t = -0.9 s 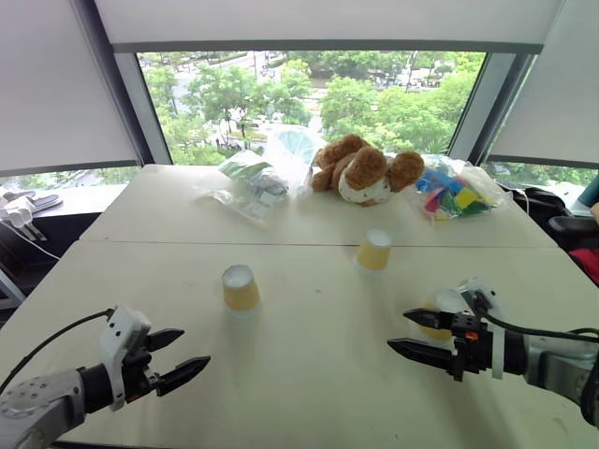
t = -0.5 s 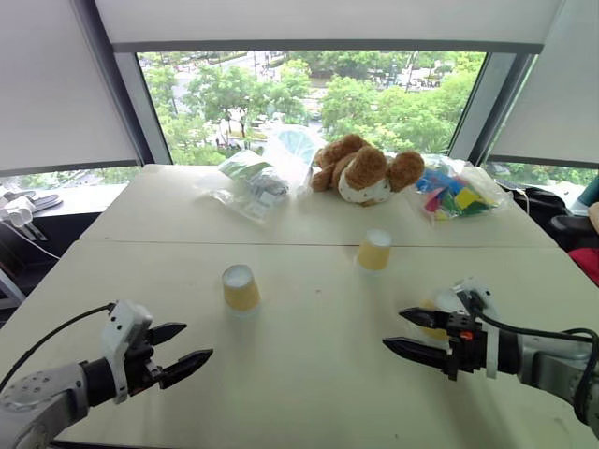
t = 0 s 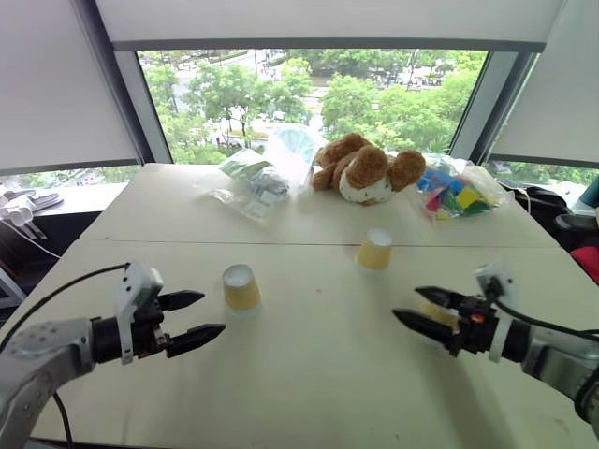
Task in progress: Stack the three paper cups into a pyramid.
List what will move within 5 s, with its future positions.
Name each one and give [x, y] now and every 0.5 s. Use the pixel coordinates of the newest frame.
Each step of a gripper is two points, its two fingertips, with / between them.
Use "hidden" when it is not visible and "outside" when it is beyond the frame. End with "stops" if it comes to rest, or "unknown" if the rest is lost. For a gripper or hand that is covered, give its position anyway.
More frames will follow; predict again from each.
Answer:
yellow paper cup: [439, 316] [438, 316] [437, 316] [420, 314] [341, 316] [325, 315] stops
yellow paper cup: [373, 253] [372, 252] [372, 252] [371, 251] [368, 251] [367, 251] [363, 250] [363, 250] [371, 255] [382, 262] [387, 288]
left gripper: [205, 295]/[226, 326] [225, 301]/[242, 336] [236, 306]/[252, 342] [235, 308]/[251, 344] [237, 316]/[254, 354] [237, 313]/[254, 351] [237, 301]/[254, 336] stops
right gripper: [415, 289]/[391, 311] [446, 291]/[415, 306] [460, 295]/[426, 306] [437, 289]/[407, 300] [348, 286]/[328, 310] [350, 252]/[330, 282] [367, 227]/[342, 245] [370, 215]/[344, 230] [381, 220]/[354, 237] [394, 235]/[369, 254] [397, 263]/[374, 286]

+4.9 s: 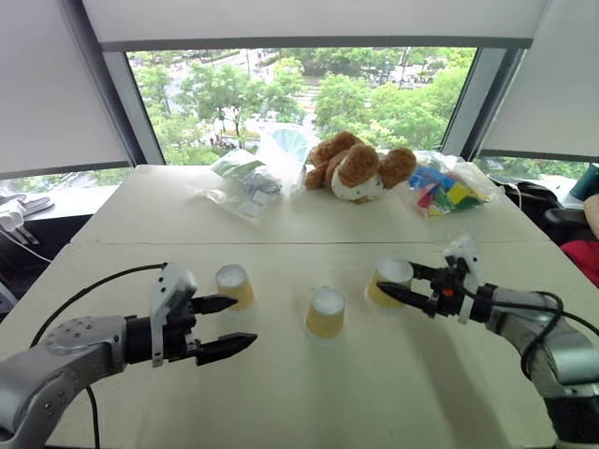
yellow paper cup: [388, 285] [381, 297] [373, 309] [367, 318] [370, 319] [372, 320] [373, 320] [374, 320] [375, 320] [375, 320] [370, 320]
yellow paper cup: [235, 290] [235, 290] [235, 290] [235, 290] [236, 290] [238, 289] [240, 287] [300, 259] [349, 260] [361, 275] [354, 279]
left gripper: [239, 300]/[257, 336] [238, 300]/[257, 334] [237, 299]/[257, 333] [229, 295]/[250, 326] [205, 266]/[227, 295] [223, 259]/[243, 287] [237, 259]/[253, 280] [303, 228]/[311, 253] [360, 228]/[361, 257] [380, 246]/[375, 277] [357, 210]/[356, 243]
right gripper: [400, 261]/[375, 283] [387, 270]/[367, 298] [375, 280]/[359, 313] [376, 282]/[364, 319] [386, 273]/[377, 317] [370, 284]/[361, 331] [364, 289]/[353, 334] [421, 283]/[400, 317] [453, 287]/[425, 314] [453, 288]/[422, 313] [452, 282]/[421, 306]

